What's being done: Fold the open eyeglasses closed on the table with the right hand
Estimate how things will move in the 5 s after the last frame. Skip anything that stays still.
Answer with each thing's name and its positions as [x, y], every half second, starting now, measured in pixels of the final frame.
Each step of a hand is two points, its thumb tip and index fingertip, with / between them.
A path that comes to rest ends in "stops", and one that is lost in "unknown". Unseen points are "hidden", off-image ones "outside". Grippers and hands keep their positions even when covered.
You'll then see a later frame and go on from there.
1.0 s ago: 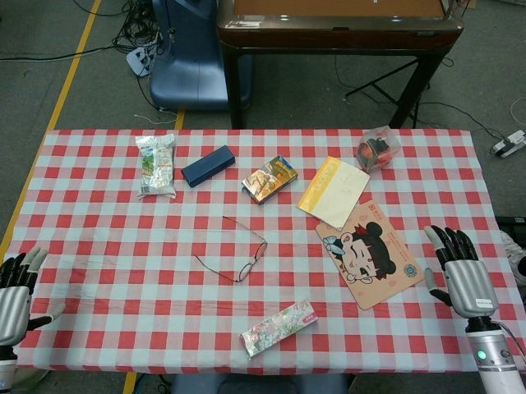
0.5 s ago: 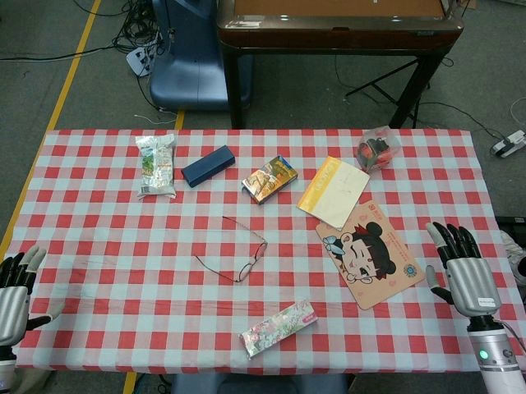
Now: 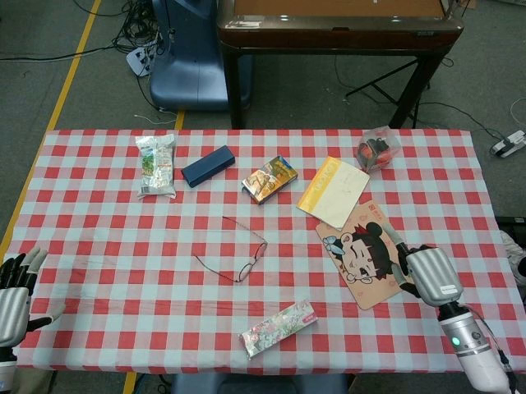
thin-framed eyeglasses: [240, 254] [240, 254] [240, 254] [240, 254] [241, 254] [256, 264] [261, 267] stops
left robot hand: [63, 306]/[46, 251] [60, 309]/[40, 254] [57, 311]/[37, 256] [57, 311]/[37, 257] [58, 311]/[39, 258] [60, 313]/[42, 259] [59, 314]/[41, 259] [62, 314]/[45, 259] [59, 316]/[41, 261] [56, 316]/[37, 262] [56, 317]/[36, 263]
right robot hand: [394, 265]/[384, 225] [324, 267]/[300, 239] [292, 268]/[268, 243] [281, 268]/[259, 244] [280, 268]/[259, 243] [296, 282]/[274, 256] [308, 279]/[286, 254] [314, 268]/[294, 243] [295, 263]/[274, 238] [280, 273]/[259, 249] [276, 279]/[255, 258]

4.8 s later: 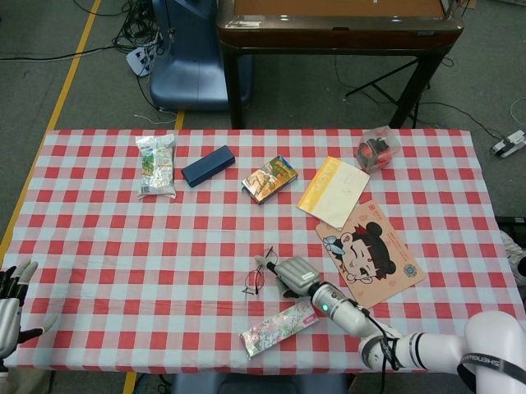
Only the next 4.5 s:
right robot hand: [277, 279]/[256, 258] [275, 279]/[255, 258] [277, 301]/[252, 280] [275, 317]/[245, 296] [259, 308]/[229, 286] [266, 289]/[242, 268] [270, 285]/[249, 264] [270, 286]/[249, 265] [282, 277]/[261, 254] [299, 264]/[278, 237]

